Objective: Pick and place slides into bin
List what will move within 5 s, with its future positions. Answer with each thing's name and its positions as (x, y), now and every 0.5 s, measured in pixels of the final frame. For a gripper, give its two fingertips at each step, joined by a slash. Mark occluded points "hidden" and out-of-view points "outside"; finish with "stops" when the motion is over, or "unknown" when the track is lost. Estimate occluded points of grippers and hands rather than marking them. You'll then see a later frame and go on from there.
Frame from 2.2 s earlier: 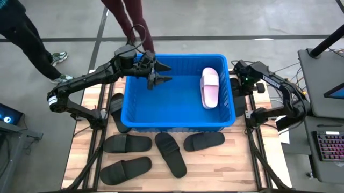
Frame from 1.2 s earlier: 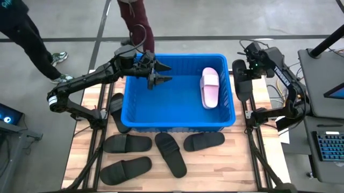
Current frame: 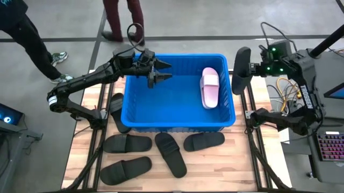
black slide sandal: (241, 70) (240, 56) (239, 54) (224, 56) (210, 59) (208, 57) (206, 56) (204, 56) (202, 57) stops
robot's left gripper: (171, 66)/(172, 74) (171, 64)/(172, 72) (171, 60)/(172, 68) (171, 62)/(171, 69) (169, 67)/(170, 74) (170, 58)/(170, 67) (171, 54)/(172, 62) (178, 57)/(181, 58) (178, 54)/(182, 54) (179, 54)/(183, 55) (181, 57)/(185, 58)
robot's right gripper: (249, 71)/(249, 71) (243, 57)/(243, 57) (237, 50)/(237, 50) (220, 50)/(220, 50) (210, 51)/(210, 51) (211, 52)/(211, 52) (212, 51)/(212, 51) (214, 48)/(214, 48) (211, 50)/(211, 50) stops

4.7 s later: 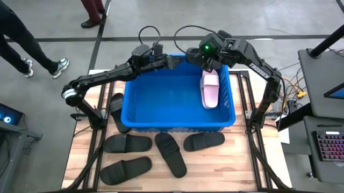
black slide sandal: (202, 58) (201, 60) (198, 60) (195, 62) (195, 59) (194, 56) (189, 44) (182, 35) (182, 35) (181, 33) (181, 31)
robot's left gripper: (180, 56)/(184, 57) (183, 56)/(186, 57) (184, 59)/(188, 60) (185, 59)/(188, 60) (186, 59)/(186, 59) (184, 57)/(185, 57) (177, 46)/(177, 46) (169, 41)/(170, 42) (169, 41)/(170, 42) (168, 40)/(170, 40) (170, 38)/(171, 39)
robot's right gripper: (209, 51)/(209, 51) (208, 52)/(208, 52) (205, 53)/(205, 53) (203, 54)/(203, 54) (201, 51)/(202, 51) (206, 44)/(210, 40) (219, 37)/(225, 33) (207, 40)/(212, 35) (197, 43)/(203, 36) (192, 38)/(202, 29) (189, 32)/(199, 22)

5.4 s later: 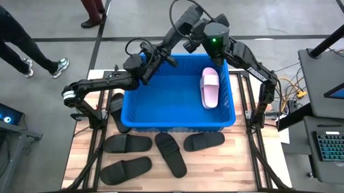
black slide sandal: (181, 29) (181, 28) (182, 28) (187, 25) (194, 28) (199, 39) (203, 50) (202, 61) (200, 72) (198, 80) (196, 83)
robot's left gripper: (170, 38)/(171, 39) (170, 38)/(172, 39) (171, 39)/(172, 40) (170, 37)/(180, 44) (168, 41)/(178, 50) (154, 40)/(164, 49) (148, 44)/(158, 53) (144, 41)/(155, 50) stops
robot's right gripper: (194, 27)/(204, 19) (195, 24)/(204, 17) (196, 21)/(196, 21) (197, 20)/(197, 20) (211, 16)/(211, 16) (214, 26)/(214, 26) (210, 38)/(210, 38) (203, 53)/(203, 53) (197, 67)/(197, 67) (194, 75)/(194, 75) (193, 77)/(193, 77)

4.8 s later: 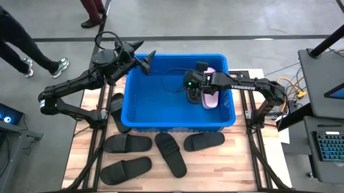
black slide sandal: (197, 83) (195, 85) (192, 85) (191, 87) (191, 88) (193, 88) stops
robot's right gripper: (193, 76)/(193, 76) (191, 78)/(191, 78) (191, 78)/(191, 78) (191, 77)/(191, 77) (191, 80)/(191, 80) (194, 81)/(194, 81) (193, 81)/(193, 81) (194, 83)/(193, 79) (195, 85)/(194, 79) (194, 83)/(194, 76) (193, 77)/(196, 69)

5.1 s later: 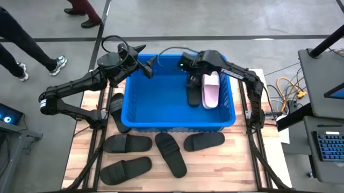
robot's right gripper: (193, 75)/(197, 68) (207, 74)/(213, 68) (215, 92)/(221, 88) (220, 114)/(226, 109) (218, 131)/(221, 128) (216, 147)/(220, 145) (212, 151)/(217, 149) (206, 151)/(211, 149) (204, 147)/(208, 144) (198, 148)/(203, 145) (199, 148)/(201, 147)

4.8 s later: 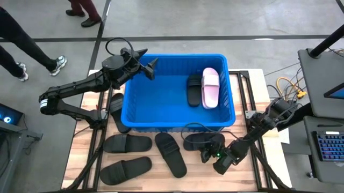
black slide sandal: (204, 141) (205, 144) (200, 149) (205, 140) (207, 124) (209, 114) (211, 104) (211, 100) stops
robot's left gripper: (148, 49)/(158, 57) (148, 50)/(158, 57) (148, 50)/(158, 57) (148, 50)/(158, 58) (154, 56)/(162, 64) (165, 76)/(166, 80) (172, 86)/(174, 86) (188, 91)/(189, 90) (193, 92)/(194, 91) stops
robot's right gripper: (198, 148)/(202, 145) (198, 149)/(198, 149) (193, 153)/(193, 153) (197, 148)/(197, 148) (202, 130)/(202, 130) (207, 111)/(207, 111) (206, 107)/(206, 107) (206, 106)/(206, 106) (205, 106)/(205, 106) (204, 106)/(204, 106) (202, 107)/(202, 107)

